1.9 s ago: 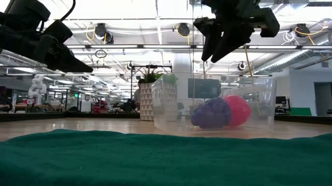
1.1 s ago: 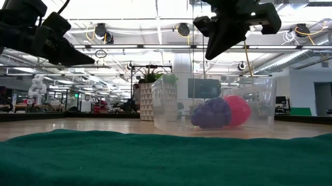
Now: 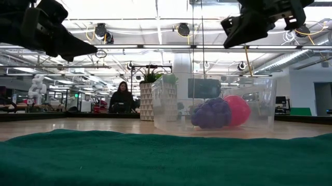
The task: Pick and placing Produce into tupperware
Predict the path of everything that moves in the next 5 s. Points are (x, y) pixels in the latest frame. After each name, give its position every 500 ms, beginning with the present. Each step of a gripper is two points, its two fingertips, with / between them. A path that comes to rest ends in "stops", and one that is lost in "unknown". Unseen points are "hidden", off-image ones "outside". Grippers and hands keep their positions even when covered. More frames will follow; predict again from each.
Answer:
purple toy grapes: (212, 114) (212, 114) (212, 114) (212, 114) (212, 114) (212, 114) (212, 114) (212, 114) (212, 114) (208, 114) (205, 114)
robot's right gripper: (225, 42)/(225, 42) (227, 38)/(227, 38) (235, 49)/(235, 49) (251, 60)/(251, 60) (254, 68)/(254, 68) (259, 77)/(259, 77) (263, 80)/(263, 80) (260, 89)/(260, 89) (257, 89)/(257, 89) (258, 86)/(258, 86) (261, 84)/(261, 84)

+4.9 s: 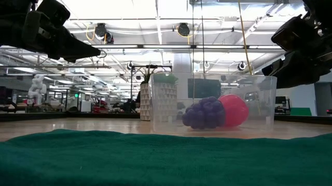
clear plastic container: (213, 103) (213, 103) (211, 103) (210, 103) (209, 103) (208, 103) (206, 103) stops
purple toy grapes: (205, 114) (205, 114) (202, 113) (199, 113) (198, 113) (196, 113) (193, 113) stops
robot's right gripper: (261, 81)/(261, 81) (258, 91)/(258, 91) (259, 90)/(259, 90) (262, 86)/(262, 86) (264, 86)/(264, 86) (265, 86)/(265, 86) (264, 82)/(264, 82) (263, 92)/(263, 92) (264, 90)/(264, 90) (265, 65)/(265, 65) (259, 46)/(259, 46)

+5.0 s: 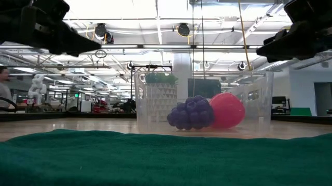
robot's left gripper: (101, 46)/(100, 46) (105, 34)/(104, 33) (92, 19)/(92, 18) (93, 24)/(92, 24) (90, 23)/(89, 23) (84, 27)/(83, 26) (83, 32)/(82, 31) (80, 30)/(79, 30) (82, 43)/(81, 42) (83, 51)/(82, 51) (80, 51)/(79, 51)
robot's right gripper: (259, 46)/(259, 46) (243, 36)/(243, 36) (246, 21)/(246, 21) (246, 22)/(246, 22) (245, 26)/(245, 26) (251, 25)/(251, 25) (256, 27)/(256, 27) (255, 33)/(255, 33) (252, 43)/(252, 43) (253, 48)/(253, 48) (254, 51)/(254, 51)

